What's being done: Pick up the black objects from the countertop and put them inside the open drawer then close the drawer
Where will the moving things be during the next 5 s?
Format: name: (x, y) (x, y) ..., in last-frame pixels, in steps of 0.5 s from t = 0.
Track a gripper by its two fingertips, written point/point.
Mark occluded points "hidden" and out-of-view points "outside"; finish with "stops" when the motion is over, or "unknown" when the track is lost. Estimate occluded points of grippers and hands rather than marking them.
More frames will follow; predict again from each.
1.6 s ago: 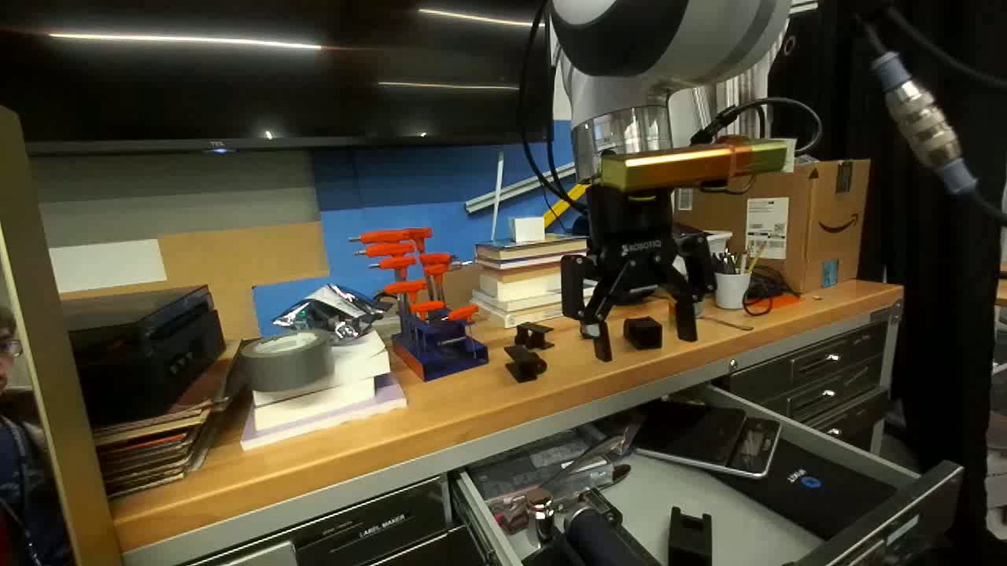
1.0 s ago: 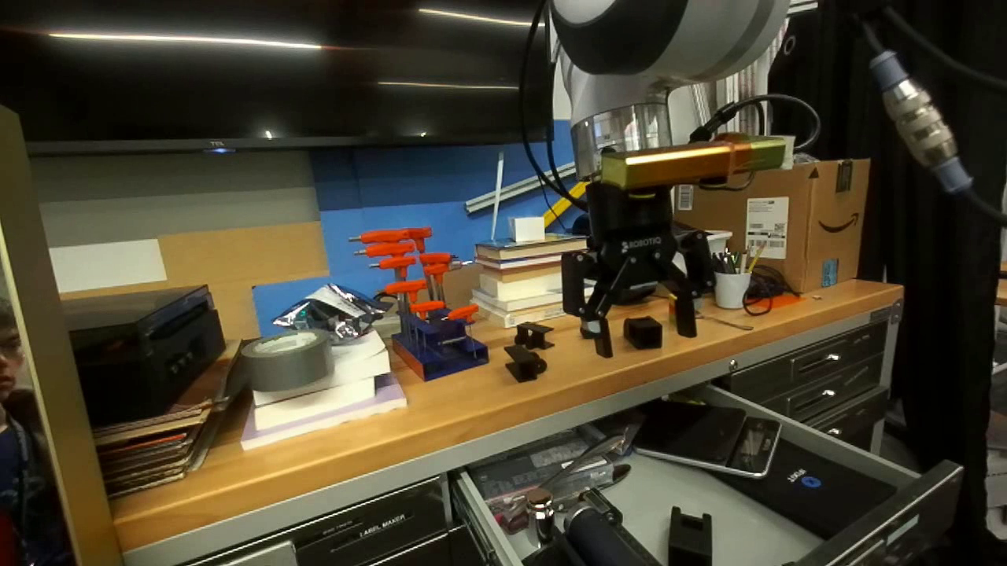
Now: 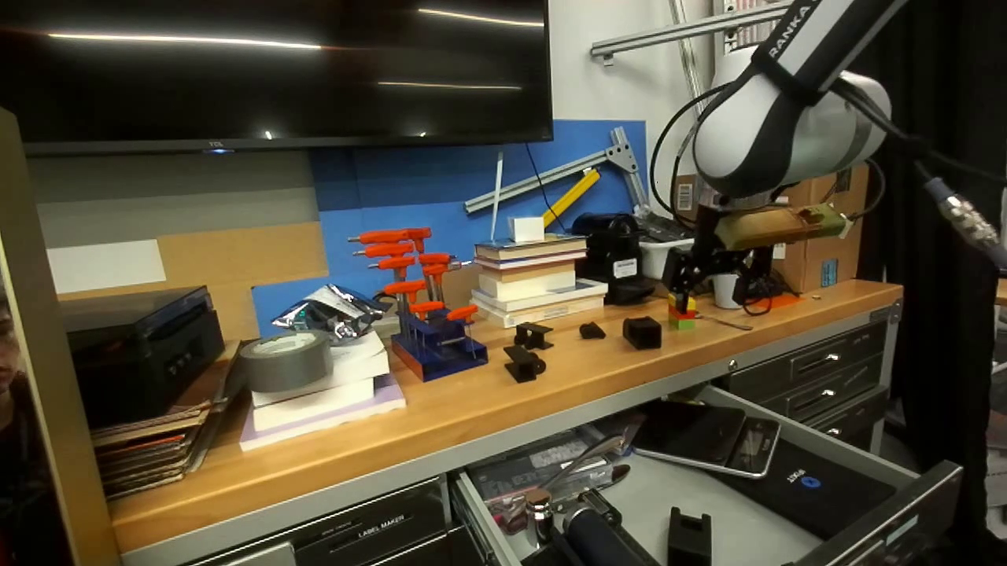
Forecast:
black box-shaped part: (642, 332) (642, 332) (642, 332) (647, 330) (649, 330) (651, 330) (654, 332) (653, 346) (653, 385) (659, 453) (652, 488)
gripper: (735, 302)/(683, 311) (672, 302)/(627, 303) (671, 317)/(630, 319) (676, 320)/(637, 323) (665, 325)/(627, 326) (666, 337)/(630, 338) (662, 339)/(641, 339) (668, 350)/(645, 352) (655, 386)/(627, 389) (664, 454)/(632, 456) (663, 497)/(630, 498)

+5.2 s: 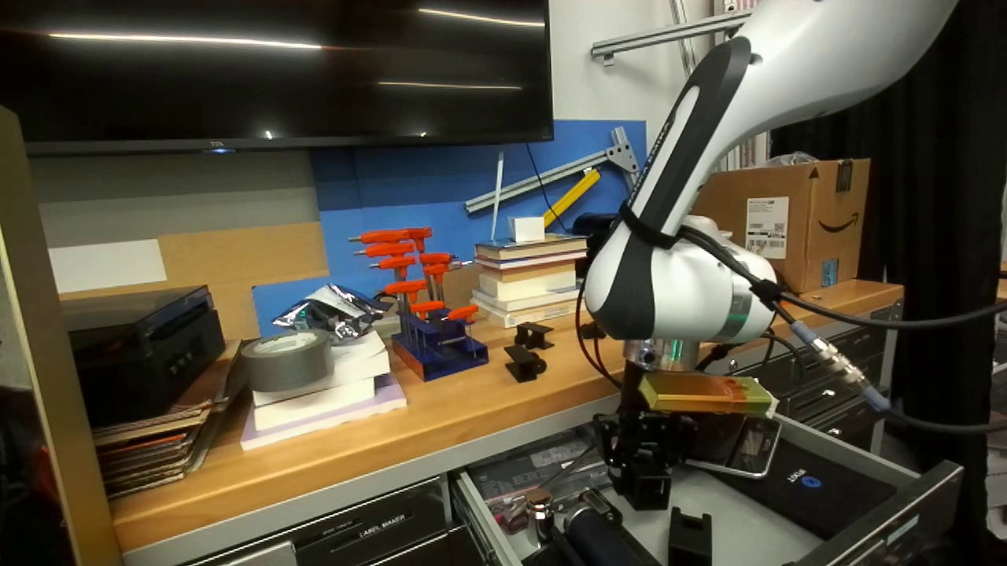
black plastic bracket: (524, 363) (524, 363) (524, 363) (524, 363) (524, 363) (524, 363) (524, 363) (524, 364) (527, 366) (553, 363) (613, 378)
gripper: (652, 491)/(620, 492) (648, 493)/(607, 494) (671, 472)/(614, 474) (660, 367)/(609, 374) (608, 325)/(562, 331) (557, 338)/(513, 339) (536, 360)/(492, 361) (536, 372)/(493, 374) (533, 378)/(513, 379) (558, 373)/(538, 375) (614, 368)/(587, 371)

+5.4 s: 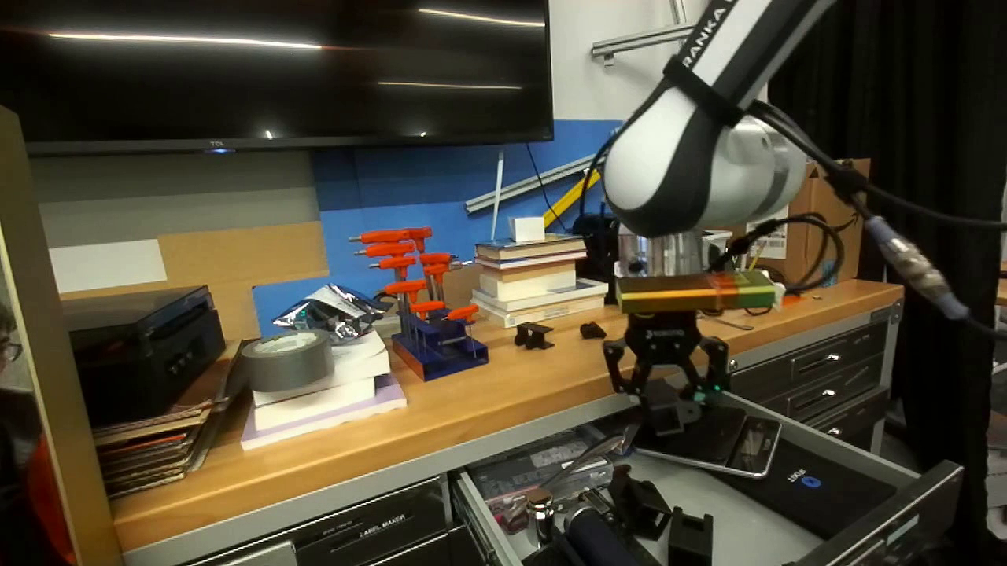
black plastic bracket: (669, 410) (708, 443) (747, 476) (757, 498) (748, 514) (738, 529) stops
gripper: (678, 419)/(646, 420) (773, 496)/(735, 492) (775, 505)/(739, 497) (778, 528)/(726, 511) (791, 508)/(710, 488) (743, 395)/(680, 395) (677, 320)/(628, 325) (634, 324)/(595, 329) (602, 325)/(569, 330) (575, 320)/(544, 326) (564, 324)/(535, 330)

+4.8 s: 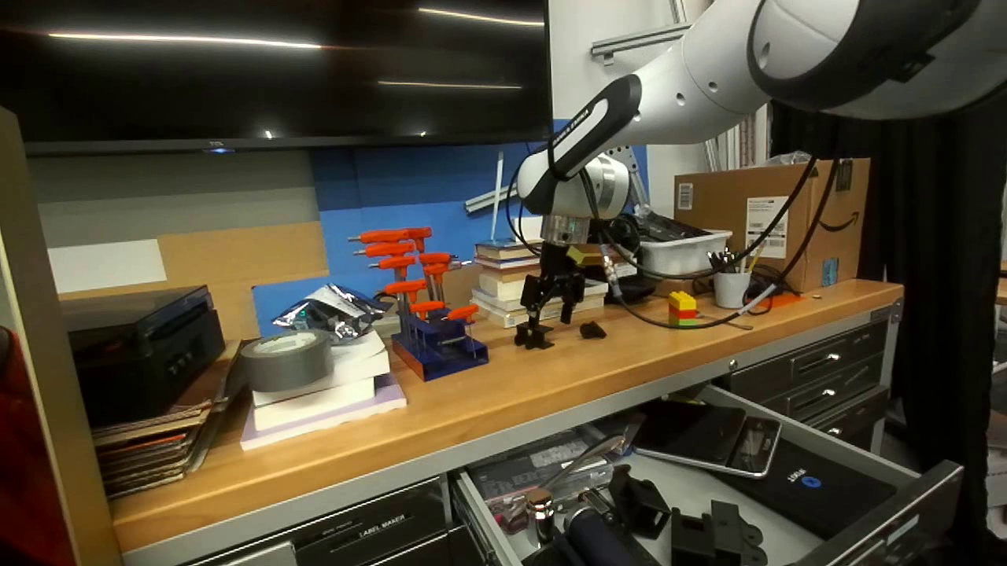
black plastic bracket: (533, 335) (533, 335) (533, 335) (534, 335) (537, 334) (543, 331) (555, 332) (567, 319) (577, 322) (594, 343) (628, 387)
gripper: (566, 324)/(537, 330) (559, 322)/(531, 328) (555, 326)/(527, 331) (558, 331)/(530, 336) (559, 331)/(531, 336) (552, 335)/(538, 338) (557, 341)/(553, 342) (574, 328)/(569, 329) (582, 326)/(576, 327) (599, 356)/(591, 356) (631, 400)/(623, 400)

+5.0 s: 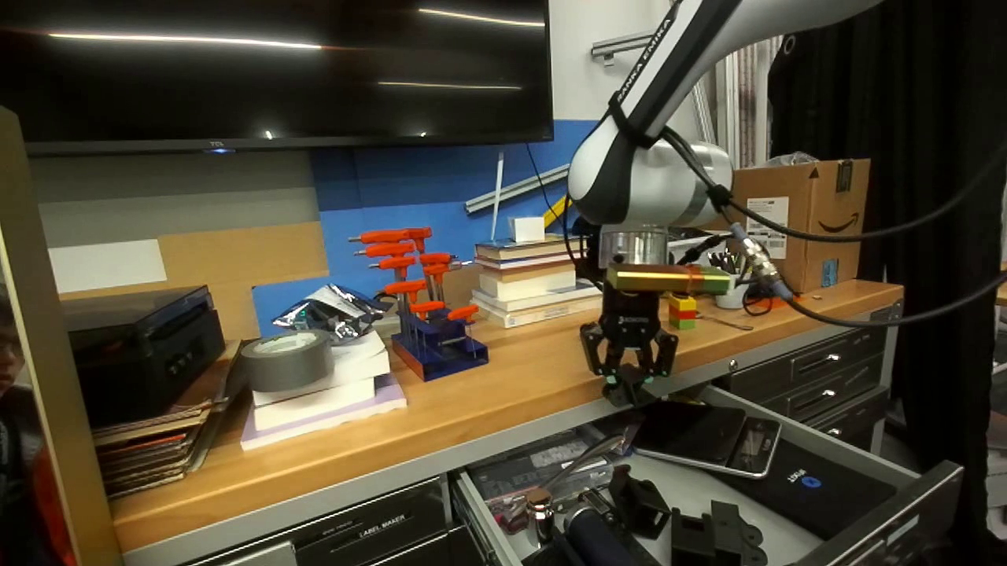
black plastic bracket: (628, 387) (715, 484) (733, 481) (751, 487) (775, 513) (782, 525) stops
gripper: (631, 400)/(623, 400) (720, 503)/(711, 503) (746, 500)/(737, 500) (754, 499)/(745, 499) (783, 528)/(773, 527) (805, 529)/(760, 525) (794, 471)/(728, 469) (735, 374)/(681, 378) (691, 322)/(644, 324) (664, 326)/(621, 326) (634, 332)/(595, 329)

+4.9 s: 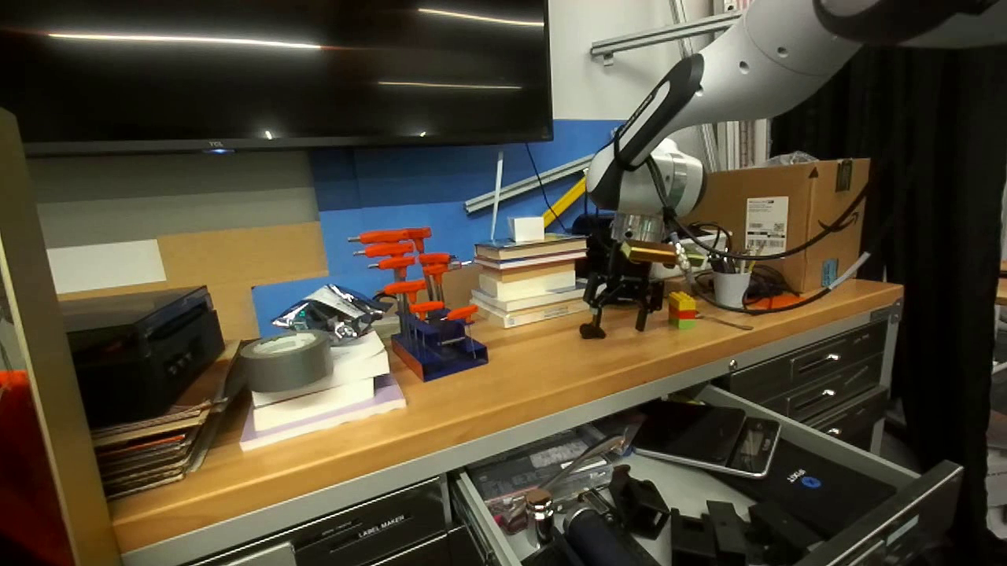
small black wedge-shaped part: (592, 330) (592, 330) (592, 330) (592, 330) (592, 330) (593, 330) (595, 330) (592, 320) (586, 320) (600, 350) (646, 412)
gripper: (641, 330)/(600, 328) (624, 330)/(585, 327) (620, 335)/(581, 334) (618, 335)/(579, 336) (618, 335)/(579, 339) (611, 336)/(585, 339) (613, 335)/(590, 338) (615, 326)/(590, 330) (602, 323)/(574, 326) (618, 355)/(586, 357) (664, 423)/(626, 421)

